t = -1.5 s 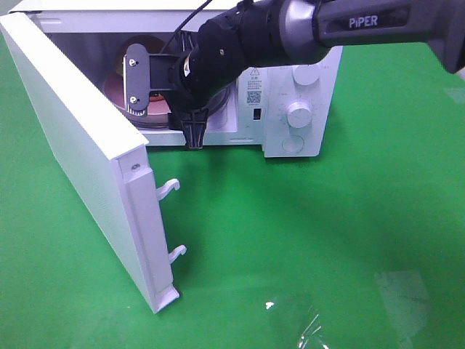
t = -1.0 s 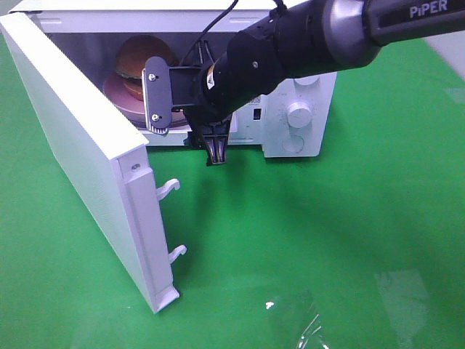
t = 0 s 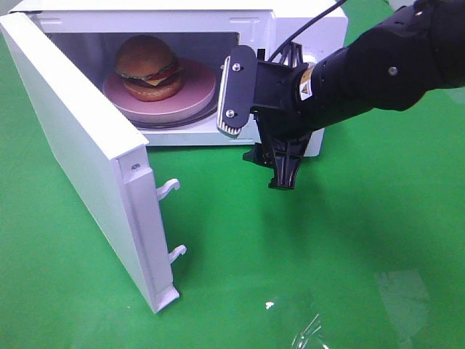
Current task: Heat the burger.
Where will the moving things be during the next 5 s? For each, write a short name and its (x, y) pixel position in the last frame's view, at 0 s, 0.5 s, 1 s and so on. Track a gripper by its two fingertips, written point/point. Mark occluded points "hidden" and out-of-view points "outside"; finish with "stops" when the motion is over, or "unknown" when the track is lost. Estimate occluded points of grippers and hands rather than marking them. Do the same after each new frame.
right gripper: (244, 156)/(245, 111) (288, 183)/(298, 147) (331, 210)/(350, 183) (397, 235)/(422, 205) (445, 236)/(464, 211) outside outside outside outside outside outside

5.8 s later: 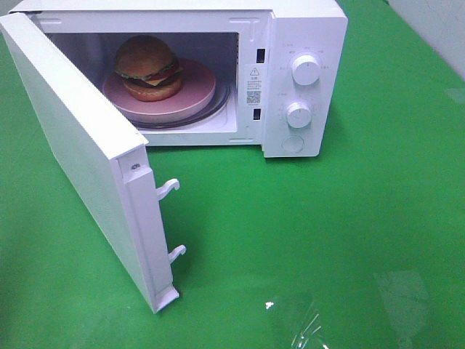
white microwave door: (89, 155) (89, 155) (89, 155) (89, 155) (89, 155) (112, 129) (142, 97) (148, 88) stops
left gripper: outside outside outside outside (57, 151)/(60, 156) (103, 128)/(107, 133) (161, 100)/(166, 104) (200, 83)/(205, 87) (224, 74)/(230, 78) (231, 108)/(238, 112) (205, 168)/(211, 171)

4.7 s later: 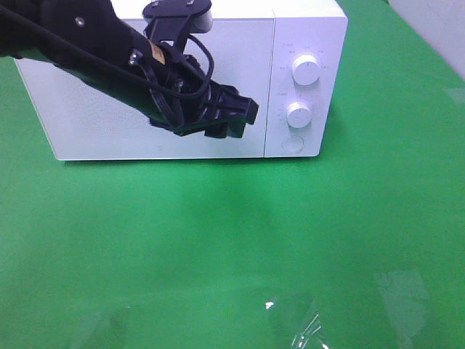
left gripper: (234, 131)/(240, 135) (185, 193)/(191, 196) (75, 161)/(81, 162) outside outside outside outside outside outside outside outside

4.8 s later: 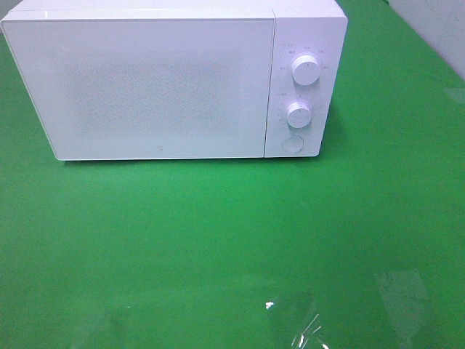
right gripper: outside outside outside (443, 87)/(464, 87) (399, 97)/(431, 101) (353, 111)/(395, 118) (308, 134)/(354, 139) (294, 128)/(337, 131) (281, 117)/(322, 119) (273, 107)/(313, 108) (274, 108)/(312, 110)

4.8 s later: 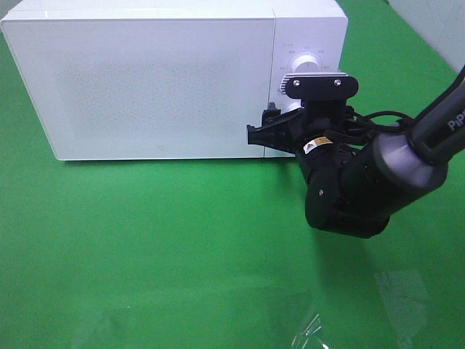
right gripper: (272, 108)/(312, 109) (277, 110)/(312, 111) (282, 111)/(311, 112) (287, 111)/(310, 115) (292, 105)/(307, 123) (297, 102)/(300, 127) (300, 102)/(297, 127) (300, 102)/(297, 127) (292, 102)/(288, 128) (280, 103)/(272, 128) (268, 104)/(256, 129)

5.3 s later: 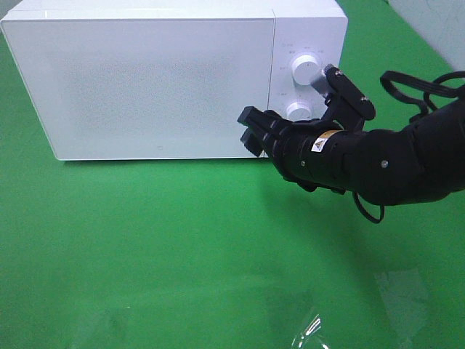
right gripper: (256, 119)/(244, 141) (244, 183)/(257, 151) (286, 196)/(303, 161) (347, 215)/(376, 177) outside outside outside outside outside outside (431, 102)/(454, 94)

